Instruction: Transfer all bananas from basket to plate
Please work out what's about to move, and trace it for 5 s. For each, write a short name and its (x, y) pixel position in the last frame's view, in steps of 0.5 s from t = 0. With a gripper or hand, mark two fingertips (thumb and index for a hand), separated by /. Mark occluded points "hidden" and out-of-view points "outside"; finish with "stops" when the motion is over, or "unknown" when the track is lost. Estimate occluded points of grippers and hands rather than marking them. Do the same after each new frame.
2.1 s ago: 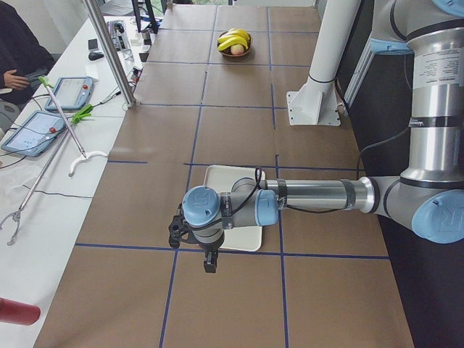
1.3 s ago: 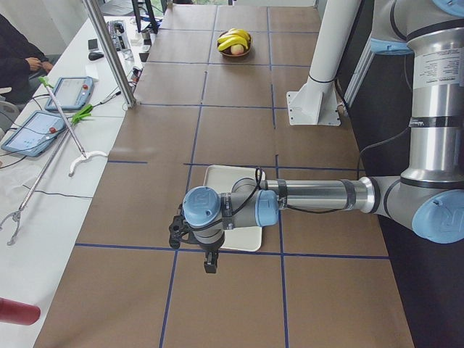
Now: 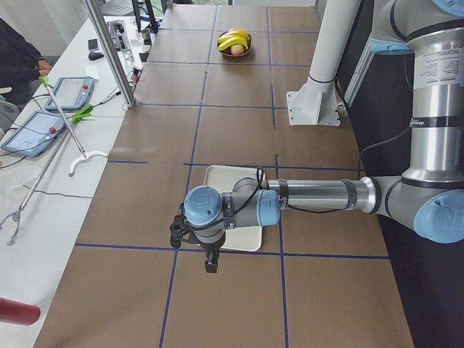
robot's left gripper: (215, 265)/(218, 237) (213, 259)/(217, 232) (213, 258)/(216, 230) (212, 258)/(216, 231) (212, 259)/(216, 231) (212, 259)/(216, 232) (213, 260)/(216, 232) (212, 260)/(216, 232) (211, 259)/(215, 231) (208, 255)/(211, 227) (191, 231)/(192, 205)
robot's right gripper: outside outside (228, 13)/(227, 9) (233, 31)/(232, 25) (238, 38)/(237, 31) (239, 40)/(238, 34) (239, 42)/(238, 36) (239, 42)/(238, 37) (238, 39)/(237, 37) (235, 35)/(235, 33) (230, 41)/(231, 41)

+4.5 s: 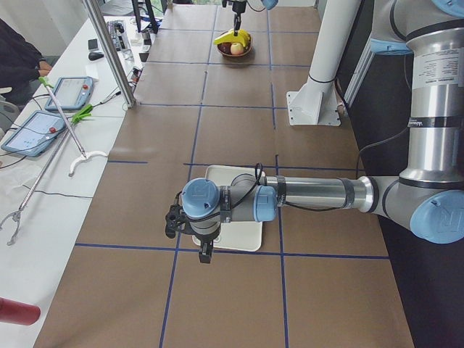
bright yellow banana: (231, 40) (233, 49) (235, 59) (237, 67) (237, 71) (238, 75) (239, 78) (239, 77) (239, 77) (239, 119) (239, 166)
robot's left gripper: (208, 255)/(212, 228) (192, 233)/(194, 207) (190, 199)/(189, 174) (193, 158)/(189, 136) (205, 111)/(198, 92) (221, 87)/(213, 70) (229, 83)/(222, 66) (228, 80)/(225, 73) (226, 83)/(223, 76) (213, 109)/(211, 102) (219, 171)/(218, 164)
robot's right gripper: (236, 35)/(235, 33) (230, 41)/(231, 40) (237, 54)/(238, 54) (245, 65)/(245, 66) (247, 70)/(247, 71) (247, 73)/(247, 74) (246, 73)/(247, 74) (247, 72)/(247, 73) (247, 69)/(247, 72) (240, 58)/(242, 58) (237, 47)/(237, 42)

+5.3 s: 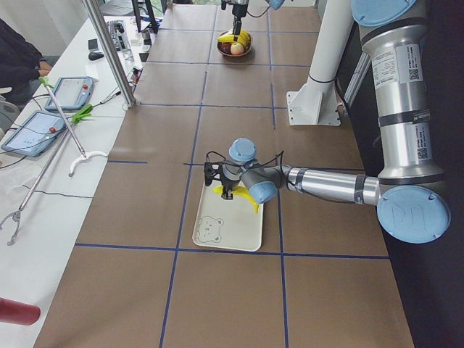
bright yellow banana: (239, 194) (232, 209) (225, 223) stops
person's hand: (49, 65)/(52, 69) (49, 65)/(52, 69) (49, 65)/(52, 69) (49, 65)/(52, 69) (49, 65)/(52, 69) (49, 65)/(52, 69) (49, 65)/(52, 69) (30, 47)/(33, 47) (12, 30)/(16, 26) outside outside
robot's left gripper: (223, 197)/(223, 190) (217, 215)/(217, 208) (214, 216)/(214, 201) (215, 208)/(214, 189) (215, 205)/(214, 186) stops
robot's right gripper: (235, 40)/(234, 34) (235, 31)/(233, 24) (239, 29)/(238, 21) (242, 23)/(239, 15) (241, 26)/(239, 21) (239, 28)/(238, 24) (239, 31)/(238, 27) (239, 34)/(238, 29) stops

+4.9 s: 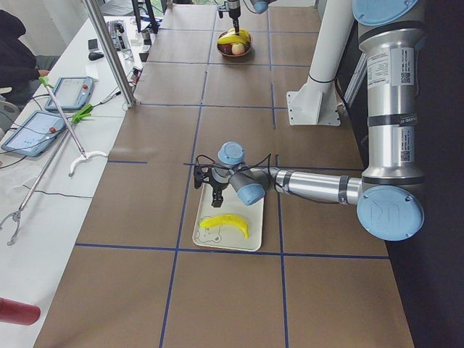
darker yellow banana: (234, 35) (229, 24) (224, 20) (221, 33) (229, 50) (236, 68) (239, 74) (239, 74) (239, 75) (234, 91) (226, 117)
person's hand: outside outside outside outside outside outside outside outside (1, 18)/(1, 11) (19, 34)/(19, 32) (46, 59)/(49, 66)
robot's left gripper: (214, 204)/(212, 185) (213, 203)/(212, 184) (211, 200)/(210, 181) (201, 172)/(198, 154) (202, 120)/(196, 102) (220, 92)/(212, 74) (227, 84)/(220, 67) (232, 80)/(225, 64) (230, 76)/(228, 70) (226, 81)/(224, 75) (219, 115)/(217, 109)
robot's right gripper: (238, 35)/(237, 32) (234, 24)/(233, 21) (229, 15)/(228, 13) (224, 31)/(224, 30) (237, 61)/(236, 61) (243, 70)/(242, 70) (244, 72)/(243, 72) (244, 72)/(243, 72) (244, 72)/(243, 71) (244, 67)/(243, 67) (238, 56)/(237, 57)

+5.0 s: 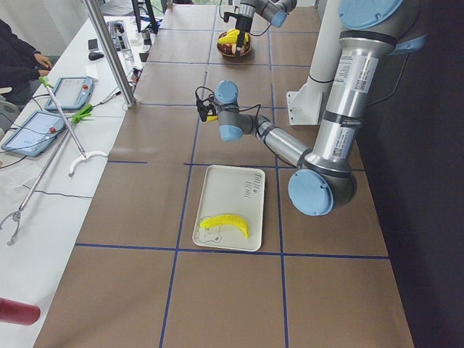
darker yellow banana: (225, 118) (229, 151) (233, 183) (234, 201) (233, 202) stops
robot's left gripper: (219, 118)/(217, 112) (226, 176)/(226, 169) (227, 194)/(227, 187) (227, 201)/(226, 185) (226, 200)/(226, 180) (226, 199)/(225, 179) stops
robot's right gripper: (237, 56)/(236, 56) (228, 43)/(229, 43) (227, 34)/(228, 33) (232, 31)/(231, 26) (234, 28)/(233, 22) (236, 28)/(238, 23) (238, 28)/(242, 23) (239, 31)/(242, 26) (240, 33)/(244, 29) (241, 34)/(242, 32) (240, 31)/(241, 29)

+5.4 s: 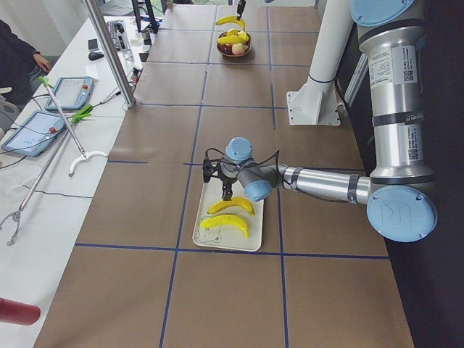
yellow banana: (232, 21) (226, 17) (223, 20) (227, 39) (231, 57) (234, 67) (234, 70) (234, 70) (234, 71) (230, 72) (226, 74)
robot's left gripper: (224, 197)/(223, 178) (223, 195)/(222, 176) (216, 170)/(213, 151) (211, 129)/(203, 111) (212, 94)/(202, 78) (215, 84)/(204, 68) (223, 79)/(212, 64) (230, 76)/(220, 62) (228, 73)/(223, 66) (225, 73)/(222, 68) (218, 80)/(214, 75)
robot's right gripper: (238, 19)/(239, 18) (236, 8)/(236, 8) (226, 17)/(226, 18) (226, 40)/(226, 41) (233, 58)/(233, 59) (240, 67)/(240, 67) (241, 68)/(241, 68) (242, 69)/(242, 68) (243, 68)/(243, 68) (243, 65)/(242, 65) (244, 58)/(243, 58)

